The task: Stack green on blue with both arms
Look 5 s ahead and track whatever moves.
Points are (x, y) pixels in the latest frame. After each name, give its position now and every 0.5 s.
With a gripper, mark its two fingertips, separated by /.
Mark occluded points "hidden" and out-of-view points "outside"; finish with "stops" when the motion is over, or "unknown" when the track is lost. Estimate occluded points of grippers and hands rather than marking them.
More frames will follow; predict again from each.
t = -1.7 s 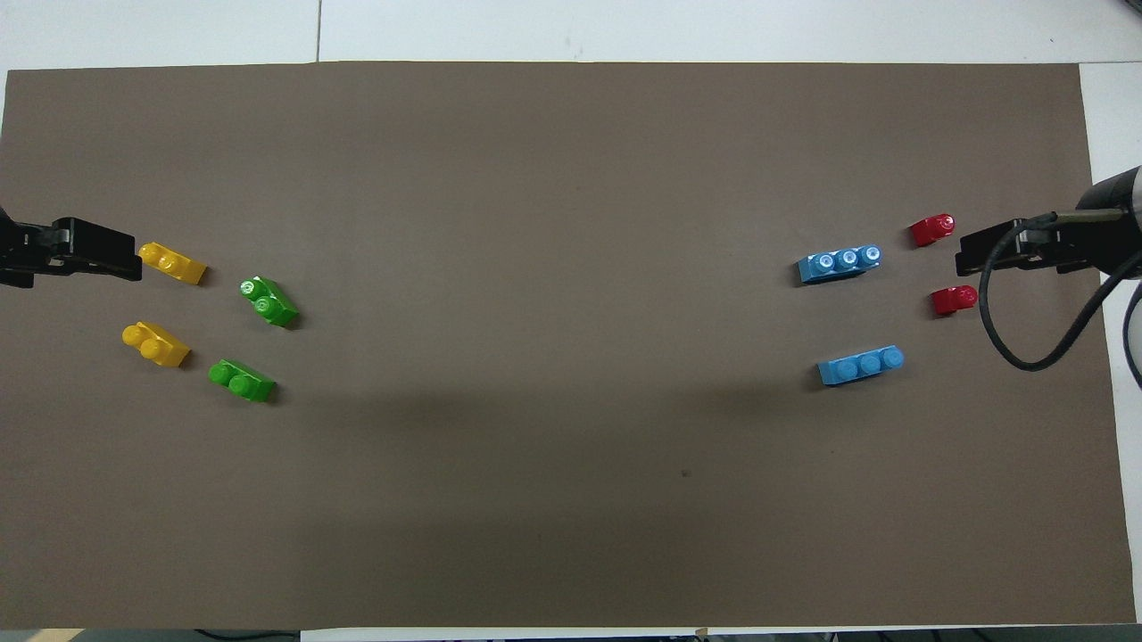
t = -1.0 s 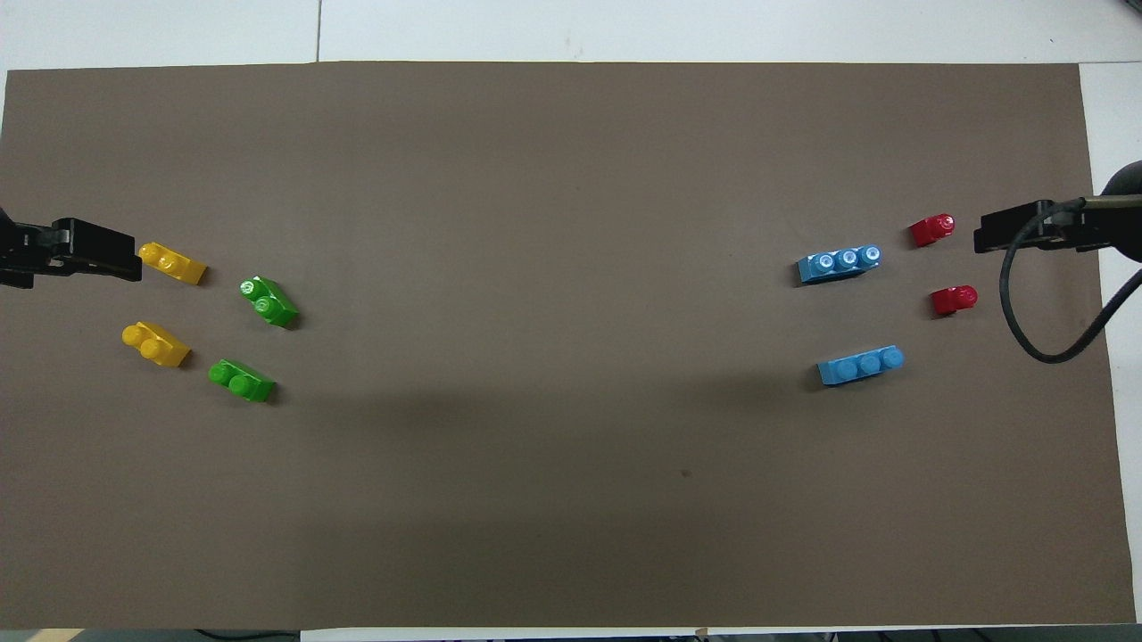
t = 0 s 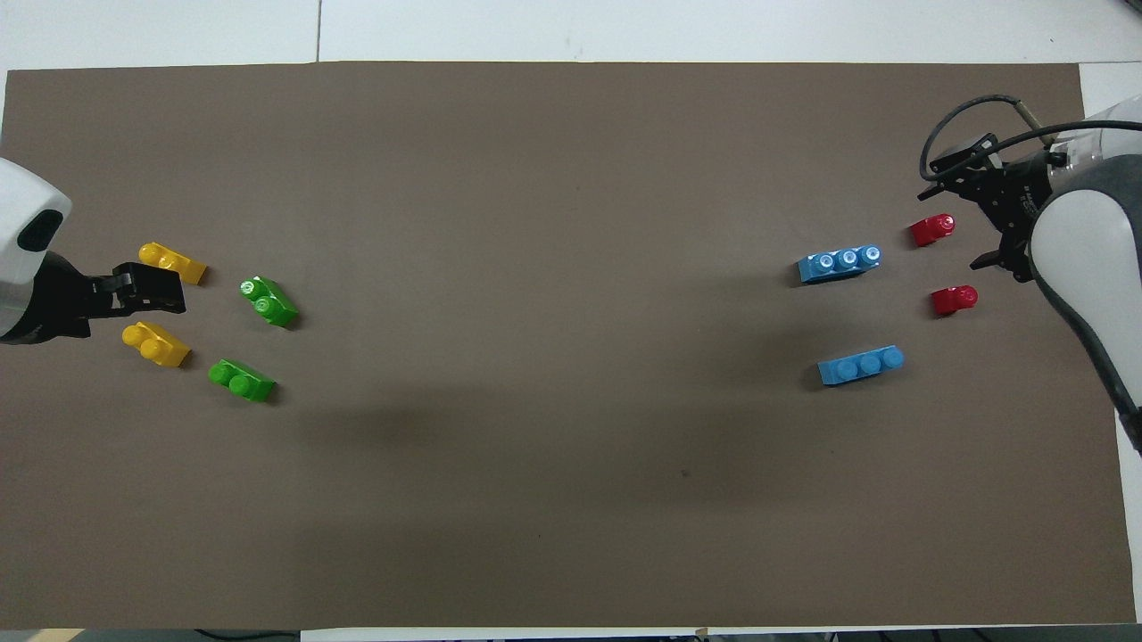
green toy brick: (269, 301) (269, 301) (269, 301) (269, 301) (269, 301) (269, 301) (269, 301) (270, 301) (273, 298) (287, 277) (301, 257)
robot's left gripper: (172, 300)/(82, 323) (205, 290)/(139, 340) (227, 266)/(179, 320) (248, 262)/(206, 313) (264, 259)/(226, 310) (277, 261)/(242, 312) (276, 266)/(248, 308) (277, 267)/(249, 308) (270, 273)/(257, 292) (277, 266)/(264, 285) (289, 235)/(279, 258)
robot's right gripper: (975, 258)/(926, 195) (929, 248)/(907, 179) (916, 246)/(902, 179) (897, 254)/(879, 190) (881, 258)/(864, 195) (868, 262)/(851, 201) (862, 264)/(847, 204) (861, 270)/(845, 211) (868, 277)/(852, 218) (869, 277)/(853, 220) (859, 264)/(850, 235)

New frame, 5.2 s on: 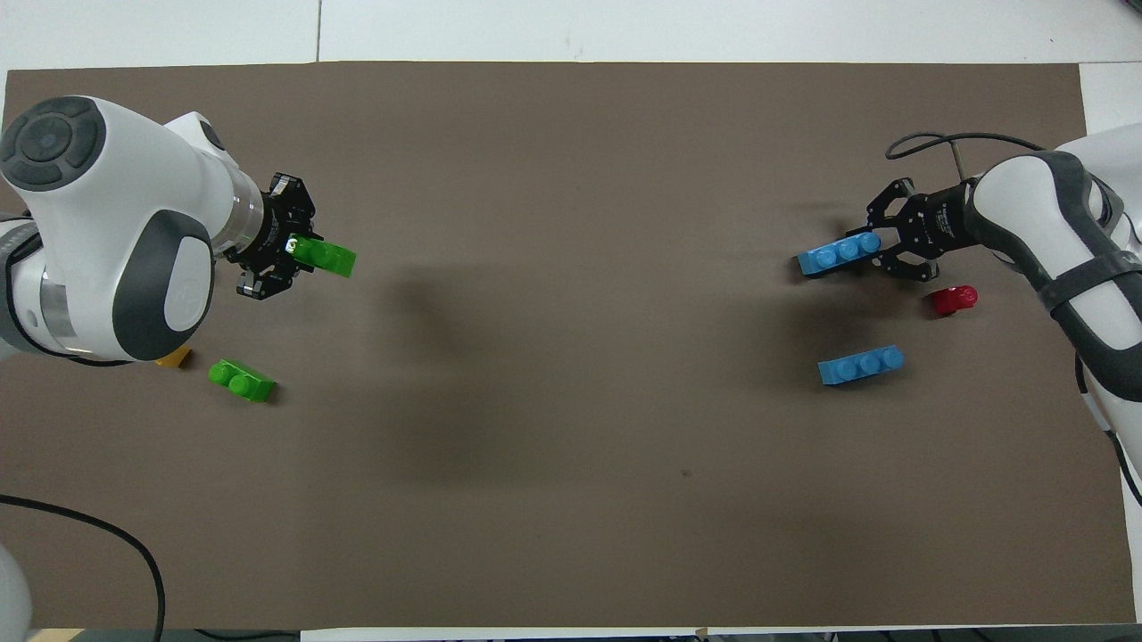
green toy brick: (321, 255) (341, 263) (373, 275) (429, 290) (485, 299) (509, 303) (523, 300) (530, 300) (530, 298) (530, 291) (528, 284)
long blue toy brick: (839, 253) (764, 218) (601, 218) (548, 254) (550, 279) (542, 284) stops
robot's left gripper: (309, 237)/(301, 262) (330, 247)/(327, 274) (358, 261)/(356, 287) (417, 280)/(418, 307) (470, 287)/(472, 314) (500, 290)/(502, 316) (508, 288)/(509, 312) (514, 286)/(515, 310) (512, 282)/(512, 306) (510, 274)/(509, 298) (513, 267)/(512, 291)
robot's right gripper: (857, 256)/(851, 235) (788, 215)/(783, 190) (611, 234)/(611, 208) (574, 277)/(575, 254) (573, 291)/(575, 269) (565, 299)/(567, 277) stops

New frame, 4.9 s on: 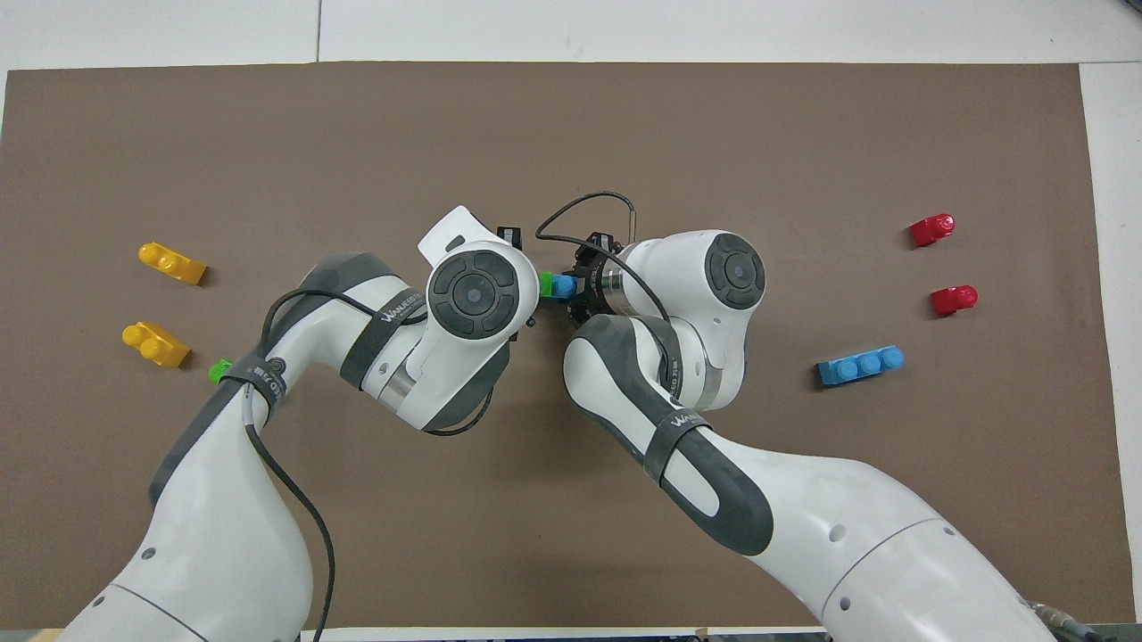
robot's left gripper: (513, 268)/(512, 291) (513, 267)/(512, 294) (479, 238)/(473, 305) (391, 216)/(380, 291) (286, 205)/(250, 272) (223, 227)/(152, 265) (191, 248)/(104, 272) (179, 270)/(87, 287) (164, 278)/(67, 285) (161, 282)/(63, 285) (170, 270)/(79, 290)
robot's right gripper: (566, 298)/(568, 276) (566, 298)/(569, 275) (566, 298)/(569, 275) (571, 308)/(576, 263) (614, 303)/(617, 243) (719, 280)/(700, 218) (849, 257)/(795, 210) (963, 264)/(881, 244) (1053, 249)/(964, 256) (1050, 262)/(962, 269) (1072, 271)/(981, 277)

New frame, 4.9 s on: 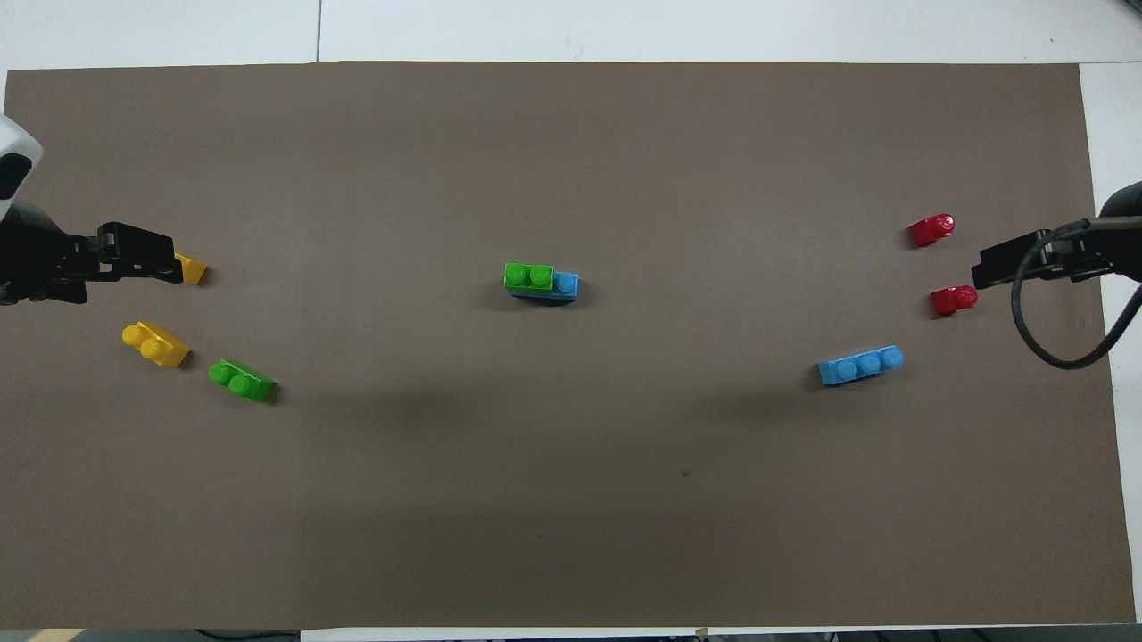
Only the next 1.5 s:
robot's right gripper: (1072, 270)/(981, 277) (1089, 276)/(998, 280) (1103, 270)/(1009, 275) (1114, 266)/(1017, 272)

